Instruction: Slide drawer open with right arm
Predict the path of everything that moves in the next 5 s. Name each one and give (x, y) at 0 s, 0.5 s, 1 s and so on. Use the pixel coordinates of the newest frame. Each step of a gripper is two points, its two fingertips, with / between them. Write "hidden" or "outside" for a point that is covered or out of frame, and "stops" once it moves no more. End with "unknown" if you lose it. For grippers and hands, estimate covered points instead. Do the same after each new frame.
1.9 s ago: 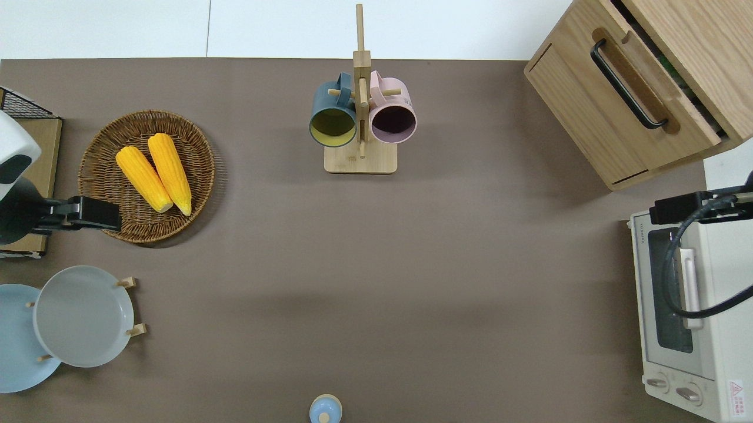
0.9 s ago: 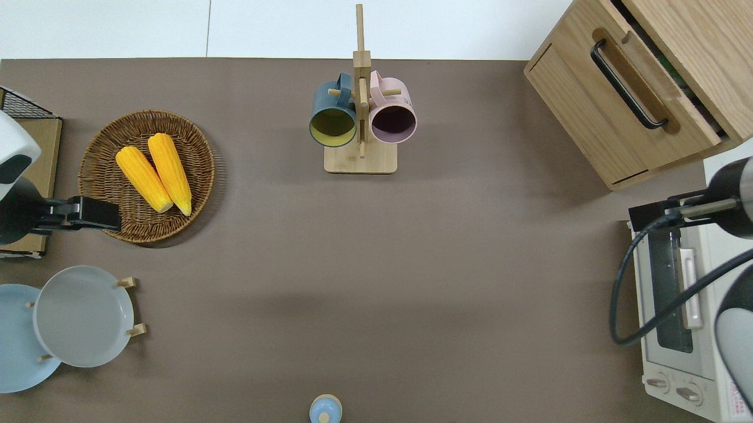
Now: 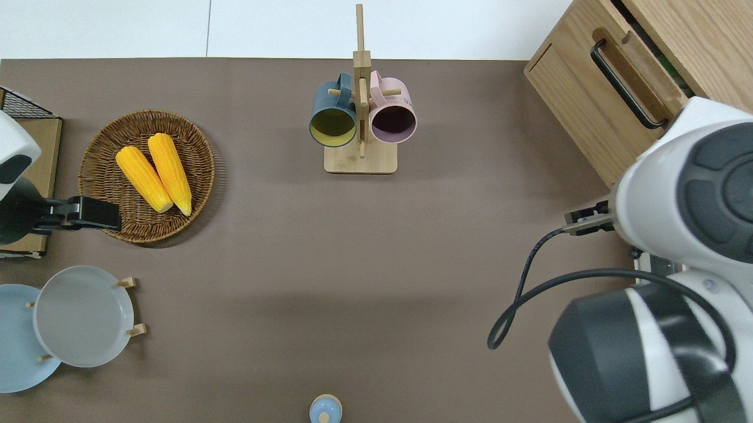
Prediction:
robot's right gripper: (671, 200)/(597, 218) (627, 191)/(562, 214) (613, 180)/(555, 206) (598, 187)/(549, 212) (594, 179)/(554, 203) (593, 165)/(557, 189) (591, 150)/(559, 175) (581, 141)/(553, 167) (575, 139)/(549, 165) (576, 134)/(551, 160) (589, 120)/(563, 148)

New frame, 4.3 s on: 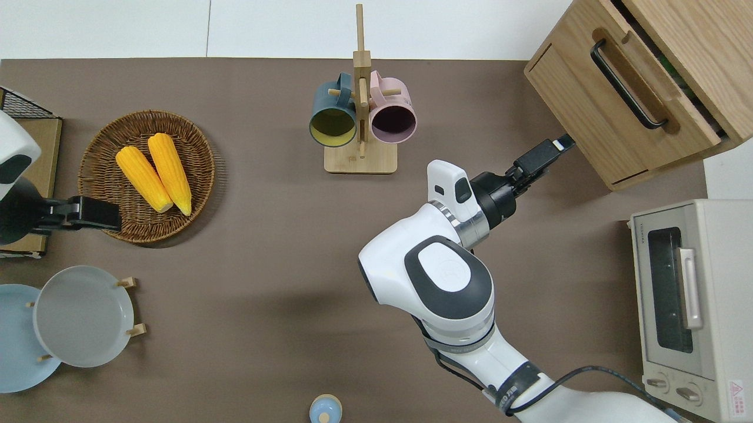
robot's right gripper: (573, 138)/(548, 164) (582, 128)/(557, 154) (604, 114)/(577, 142) (625, 104)/(595, 133) (639, 95)/(607, 125) (644, 84)/(612, 114) (658, 71)/(624, 100) (656, 72)/(622, 100) (649, 74)/(627, 93) (633, 81)/(626, 87) (633, 80)/(626, 86)

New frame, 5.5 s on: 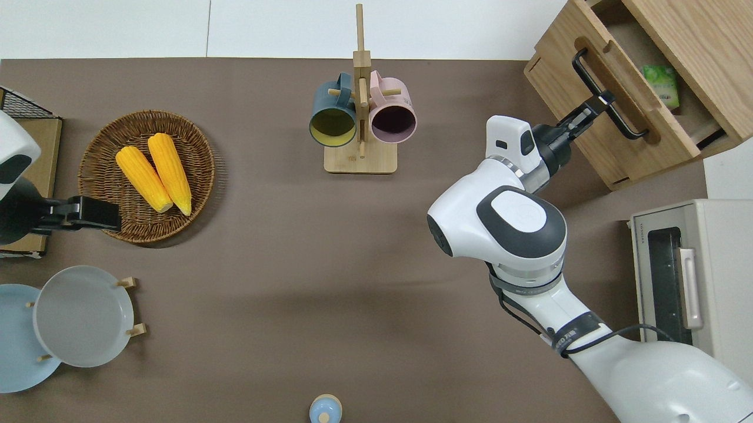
wooden drawer with black handle: (679, 58) (656, 71) (634, 84) (620, 93) (604, 103) (596, 107) (589, 113) stops
small green carton: (661, 87) (639, 100) (618, 112) (605, 120) (590, 129) (582, 134) (575, 139) stops
robot's right gripper: (613, 91)/(607, 97) (583, 110)/(577, 115) (566, 120)/(560, 126) (551, 129)/(545, 134) (533, 140)/(527, 145) (527, 144)/(521, 150) (520, 149)/(514, 155) (520, 150)/(514, 155) (522, 147)/(512, 156) (526, 133)/(498, 160) (520, 141)/(490, 167)

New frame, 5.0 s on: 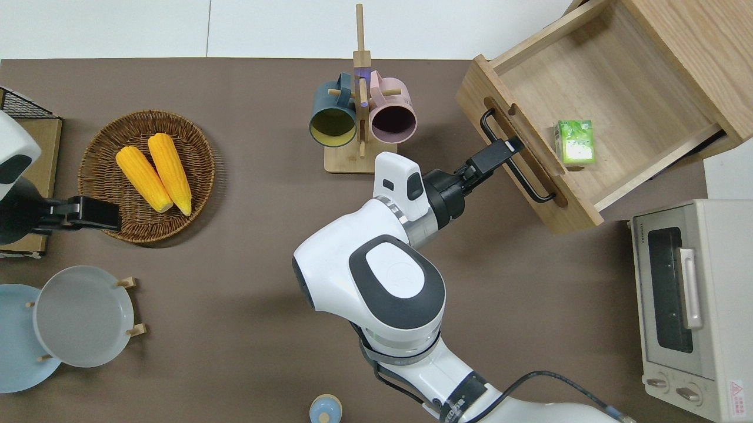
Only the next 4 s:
robot's right gripper: (520, 141)/(490, 167) (534, 150)/(491, 176) (569, 165)/(510, 188) (597, 179)/(527, 199) (631, 194)/(557, 205) (653, 204)/(583, 210) (679, 211)/(611, 213) (699, 215)/(632, 216) (686, 222)/(619, 226)

